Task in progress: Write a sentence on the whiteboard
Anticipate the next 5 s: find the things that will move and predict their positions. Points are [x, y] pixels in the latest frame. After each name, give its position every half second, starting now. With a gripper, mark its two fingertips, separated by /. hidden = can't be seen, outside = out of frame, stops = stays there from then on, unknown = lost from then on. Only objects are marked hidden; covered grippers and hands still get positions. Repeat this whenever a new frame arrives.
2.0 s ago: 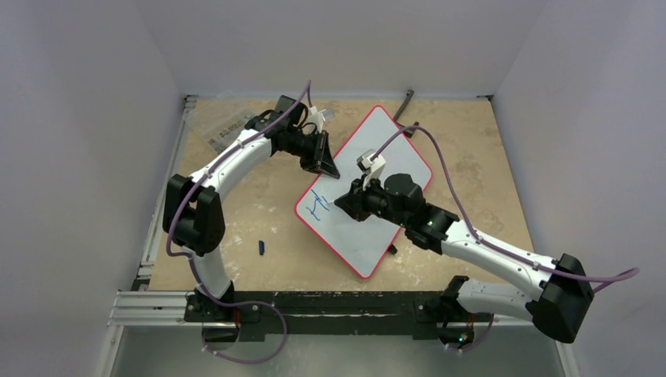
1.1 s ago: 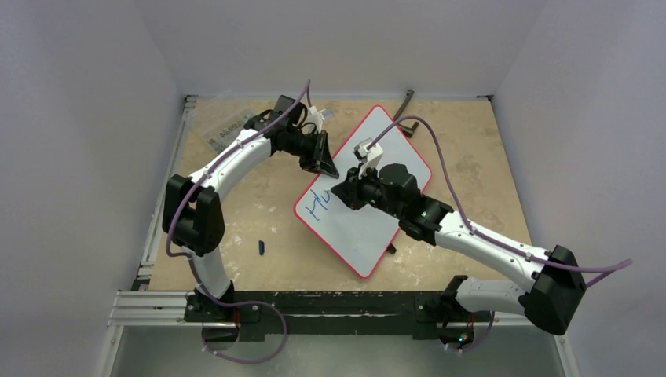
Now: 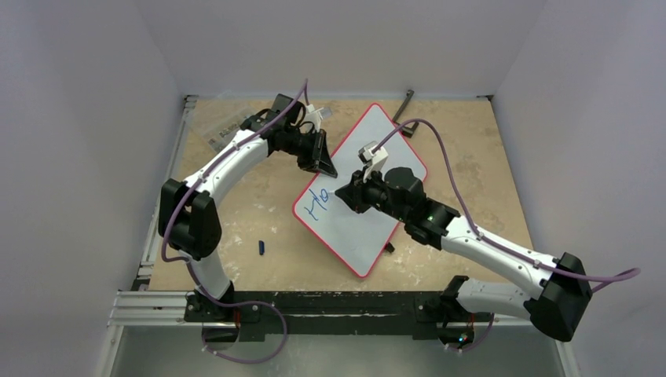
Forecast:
white marker with blue ink: [338, 194] [337, 187] [334, 184] [338, 187] [348, 204] [353, 201] [337, 186] [333, 184] [335, 182] [339, 182] [344, 184]
robot's right gripper: [338, 190]/[339, 189] [336, 183]/[337, 182] [333, 179]/[335, 178] [336, 183]/[338, 182] [348, 200]/[349, 199] [354, 200]/[355, 199] [335, 181]/[336, 181] [332, 179]/[333, 178] [334, 177]/[336, 176] [337, 175]/[339, 175] [343, 180]/[345, 180]

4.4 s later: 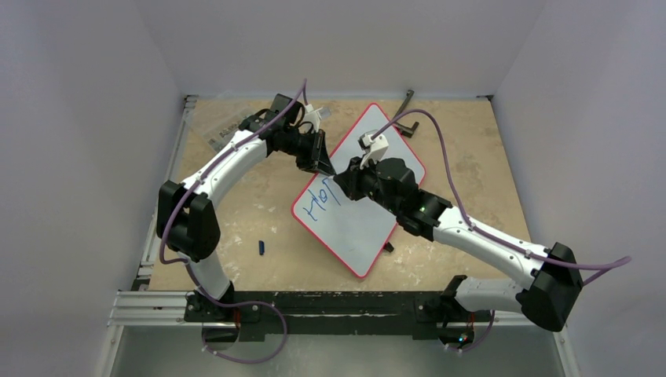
white marker with blue ink: [338, 181] [343, 183] [345, 189] [341, 191] [340, 192] [348, 184] [348, 178] [354, 172] [351, 166] [351, 169] [352, 173]
robot's right gripper: [337, 176]/[339, 175] [343, 179]/[344, 179] [344, 185]/[345, 185] [338, 188]/[340, 187] [338, 188]/[339, 187] [347, 180]/[349, 179] [347, 174]/[348, 173] [353, 168]/[355, 168] [351, 162]/[353, 161] [345, 165]/[347, 164] [349, 177]/[350, 176]

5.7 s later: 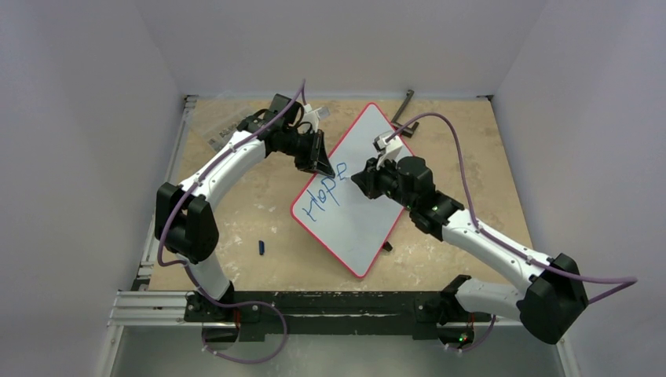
white marker with blue ink: [355, 179] [358, 172] [362, 172] [370, 169] [372, 173] [362, 190] [351, 208] [344, 224] [340, 229] stops
robot's right gripper: [354, 176]/[355, 175] [356, 168]/[358, 167] [362, 168]/[363, 168] [371, 165]/[372, 165] [373, 170]/[375, 169] [366, 176]/[368, 175] [351, 199]/[352, 197] [339, 226]/[340, 225] stops

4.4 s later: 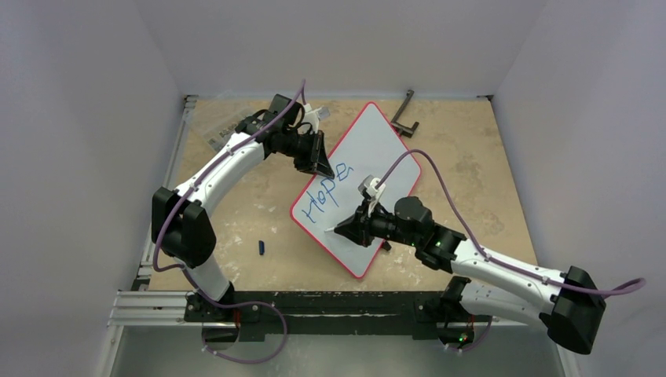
white marker with blue ink: [337, 230] [337, 231] [343, 235] [343, 236] [339, 230] [337, 223] [341, 221] [345, 223] [348, 225] [349, 224] [348, 217]
robot's right gripper: [336, 227]/[337, 226] [335, 227]/[336, 225] [342, 233]/[343, 232] [342, 234]/[343, 232] [336, 226]/[337, 225] [335, 218]/[336, 217] [341, 218]/[343, 217] [344, 220]/[345, 219] [346, 222]/[348, 221] [348, 223]/[350, 222] [347, 213]/[349, 212]

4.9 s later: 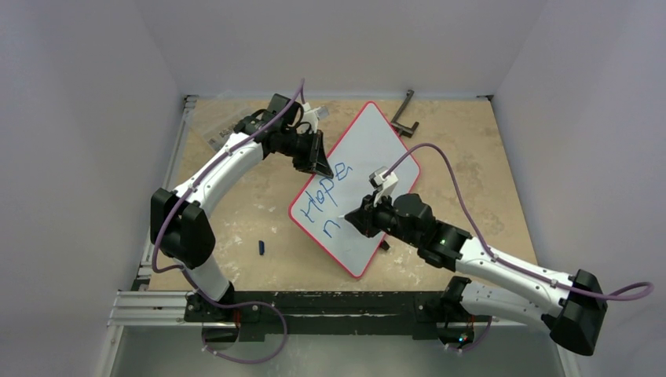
white marker with blue ink: [349, 218] [347, 214] [347, 210] [346, 211] [348, 215] [352, 214] [354, 206] [353, 202] [349, 201] [354, 208] [354, 205]
robot's right gripper: [347, 214]/[349, 213] [346, 210]/[348, 209] [346, 204]/[347, 203] [345, 208]/[346, 207] [346, 213]/[348, 212] [352, 212]/[353, 211] [354, 201]/[356, 200] [352, 198]/[354, 197] [348, 197]/[350, 196] [355, 206]/[357, 205] [354, 202]/[355, 202]

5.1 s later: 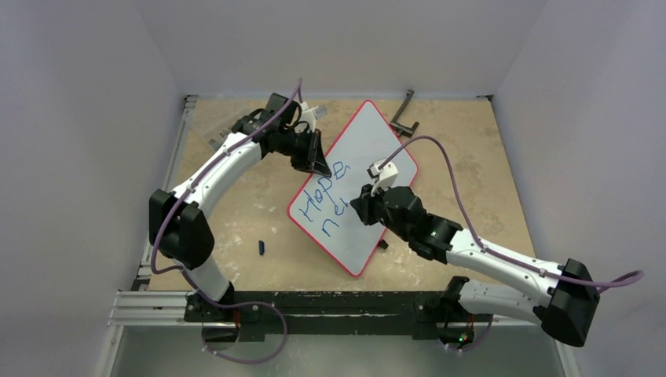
white marker with blue ink: [354, 204] [353, 195] [355, 188] [359, 188] [357, 190] [360, 188] [358, 187] [356, 189] [360, 192] [364, 188] [366, 185]
robot's right gripper: [353, 201]/[355, 200] [351, 189]/[353, 188] [352, 184]/[354, 183] [360, 183]/[361, 182] [358, 187]/[359, 186] [360, 183]/[362, 183] [357, 184]/[359, 183] [355, 185]/[357, 184] [360, 192]/[361, 191] [363, 182]/[364, 181] [366, 176]/[368, 175]

